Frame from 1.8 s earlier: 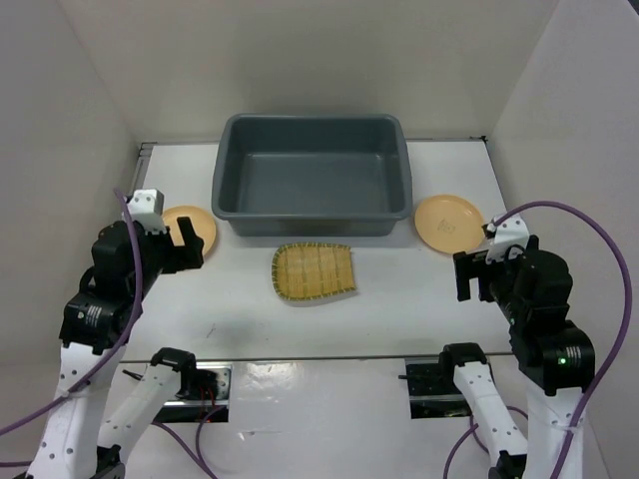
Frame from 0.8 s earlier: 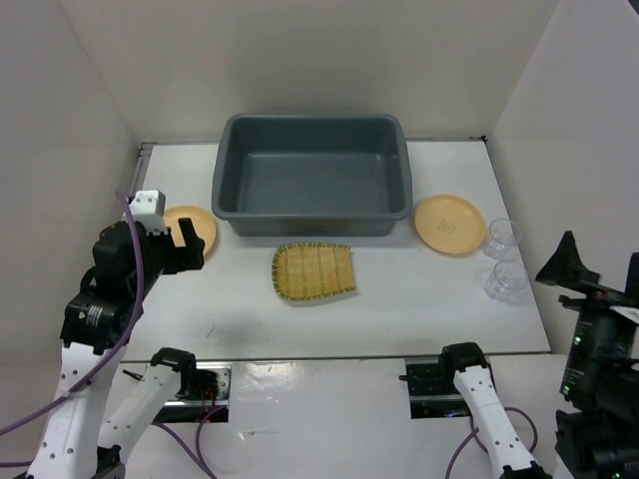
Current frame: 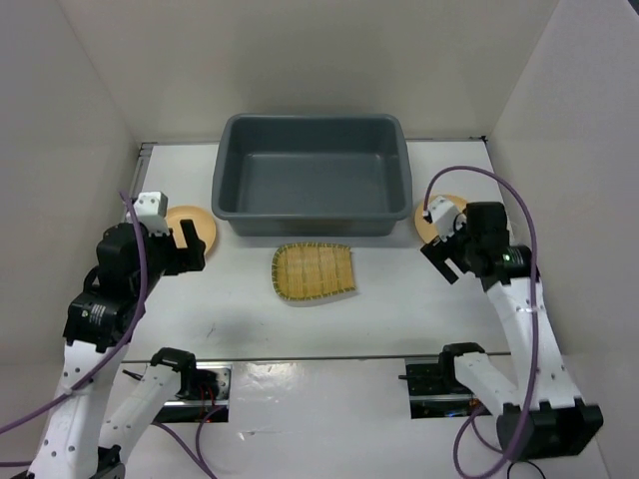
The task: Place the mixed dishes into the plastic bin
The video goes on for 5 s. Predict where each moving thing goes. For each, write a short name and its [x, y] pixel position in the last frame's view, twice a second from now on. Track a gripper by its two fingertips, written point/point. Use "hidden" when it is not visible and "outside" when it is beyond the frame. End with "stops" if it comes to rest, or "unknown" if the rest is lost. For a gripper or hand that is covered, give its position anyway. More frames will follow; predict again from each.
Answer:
orange round plate: [449, 224] [449, 224] [449, 225] [470, 226] [455, 156] [407, 127] [352, 149] [352, 170] [352, 176] stops
robot's left gripper: [164, 244]/[204, 242] [169, 244]/[208, 242] [174, 244]/[213, 242] [176, 244]/[214, 243] [174, 243]/[213, 241] [175, 242]/[213, 241] [173, 241]/[212, 240] [176, 242]/[215, 240] [174, 242]/[212, 240] [157, 253]/[187, 234] [161, 267]/[189, 248]
robot's right gripper: [447, 266]/[475, 241] [442, 266]/[463, 246] [438, 268]/[455, 252] [450, 250]/[450, 250] [453, 219]/[453, 219] [365, 138]/[365, 138] [328, 173]/[328, 173] [332, 190]/[332, 190] [322, 186]/[340, 164] [392, 152]/[431, 120] [438, 263]/[473, 246]

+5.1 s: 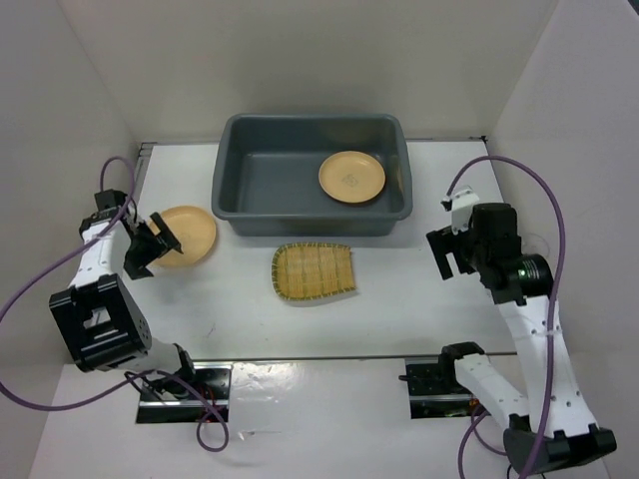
orange round plate: [182, 236] [182, 236] [180, 236] [169, 222] [140, 162] [253, 85] [340, 157] [348, 165] [351, 167] [355, 174] [355, 174]
robot's left gripper: [152, 273]/[180, 252] [154, 290]/[175, 263] [146, 287]/[168, 262] [157, 263]/[157, 263] [120, 193]/[120, 193] [216, 112]/[216, 112] [315, 177]/[315, 177] [317, 179]/[317, 179] [324, 180]/[325, 178] [304, 184]/[323, 169] [269, 139]/[308, 131]
robot's right gripper: [443, 260]/[480, 245] [459, 244]/[500, 238] [461, 242]/[503, 239] [459, 241]/[501, 238] [458, 240]/[499, 237] [457, 239]/[499, 236] [457, 239]/[498, 236] [456, 238]/[498, 235] [456, 239]/[497, 236] [454, 239]/[495, 236] [449, 239]/[489, 234]

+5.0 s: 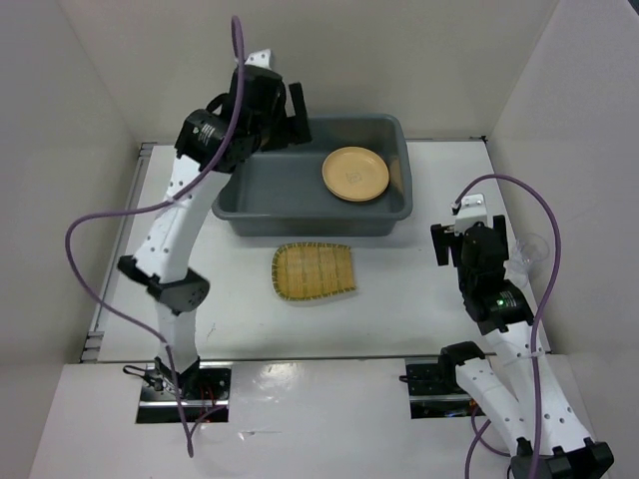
woven bamboo tray: [313, 271] [313, 271] [313, 271] [313, 271] [329, 276] [330, 284] [354, 228] [360, 176] [354, 155] [348, 161] [353, 168]
robot's left gripper: [269, 139]/[308, 131] [244, 278]/[276, 271] [255, 305]/[283, 292] [276, 293]/[301, 280] [296, 289]/[296, 289] [290, 292]/[290, 292] [313, 193]/[313, 193] [330, 150]/[330, 150] [328, 167]/[328, 167] [321, 171]/[321, 171] [322, 180]/[329, 170]
robot's right gripper: [449, 239]/[489, 234] [439, 240]/[478, 232] [439, 240]/[478, 232] [438, 240]/[478, 232] [437, 240]/[477, 232] [435, 241]/[475, 233] [435, 240]/[477, 232] [434, 238]/[475, 231] [429, 240]/[468, 231] stops

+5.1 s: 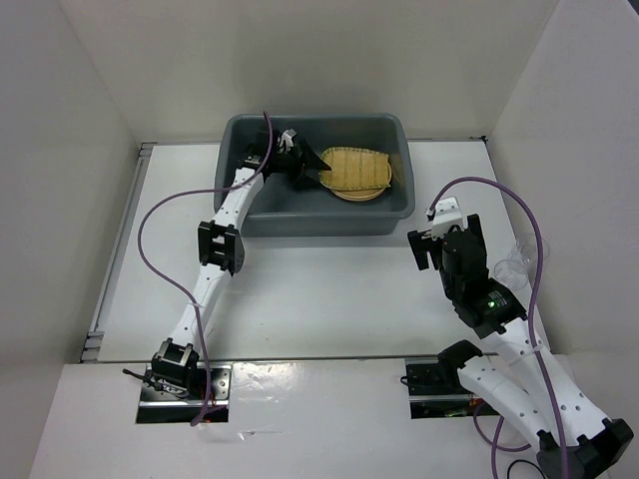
clear plastic cup: [527, 253] [527, 253] [527, 253] [527, 253] [527, 253] hidden hidden hidden hidden [285, 172] [285, 173]
robot's left gripper: [320, 186]/[330, 170] [298, 187]/[314, 170] [253, 114]/[280, 104] [229, 133]/[264, 122] [224, 153]/[262, 144] [216, 179]/[253, 169] [193, 194]/[229, 181] [178, 204]/[212, 188] [178, 223]/[211, 206] [185, 243]/[217, 226] [189, 239]/[220, 222]
robot's right gripper: [425, 241]/[464, 231] [425, 241]/[463, 231] [487, 225]/[528, 228] [484, 248]/[520, 245] [490, 247]/[526, 246] [492, 242]/[524, 241] [498, 221]/[498, 221] [364, 77]/[364, 77] [289, 154]/[289, 154] [272, 175]/[276, 169] [302, 129]/[317, 113]

